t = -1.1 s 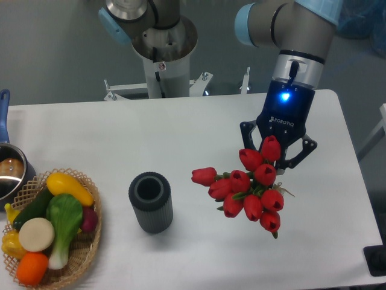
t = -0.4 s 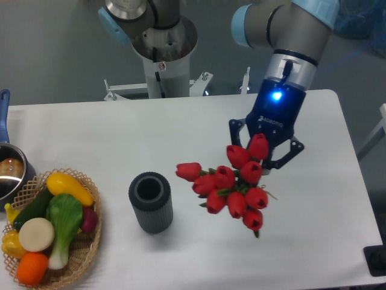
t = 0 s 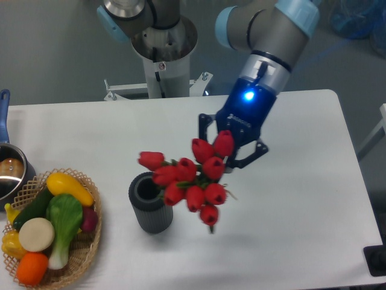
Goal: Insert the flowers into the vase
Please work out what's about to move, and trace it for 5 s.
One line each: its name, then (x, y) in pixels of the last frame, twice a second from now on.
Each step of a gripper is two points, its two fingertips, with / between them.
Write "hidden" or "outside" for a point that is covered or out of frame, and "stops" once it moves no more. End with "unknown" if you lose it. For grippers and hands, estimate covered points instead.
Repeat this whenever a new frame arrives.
red tulip bouquet: (190, 178) (150, 166) (118, 135) (109, 139) (108, 148) (106, 155) (105, 155) (108, 157) (109, 159) stops
gripper: (218, 183)/(203, 175) (177, 175)/(162, 166) (147, 151)/(133, 139) (132, 154)/(119, 142) (135, 162)/(122, 150) (129, 167)/(117, 154) (127, 167)/(115, 154) (130, 167)/(118, 155) (131, 172)/(120, 160) stops

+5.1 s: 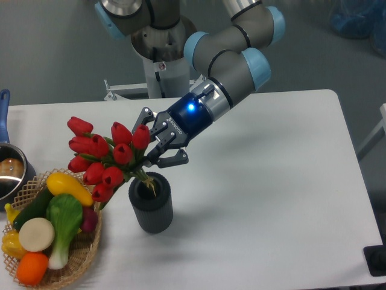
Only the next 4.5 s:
red tulip bouquet: (111, 160) (113, 162) (115, 164) (118, 169) (121, 173) (123, 176) (126, 181) (131, 185) (134, 184) (131, 183)
gripper: (132, 171)/(122, 158) (136, 175)/(126, 163) (135, 175)/(126, 163) (137, 181)/(128, 168) (141, 182)/(133, 171) (142, 184)/(133, 172) (143, 187)/(135, 175) (147, 191)/(138, 178) (154, 195)/(140, 176) (177, 197)/(152, 168)

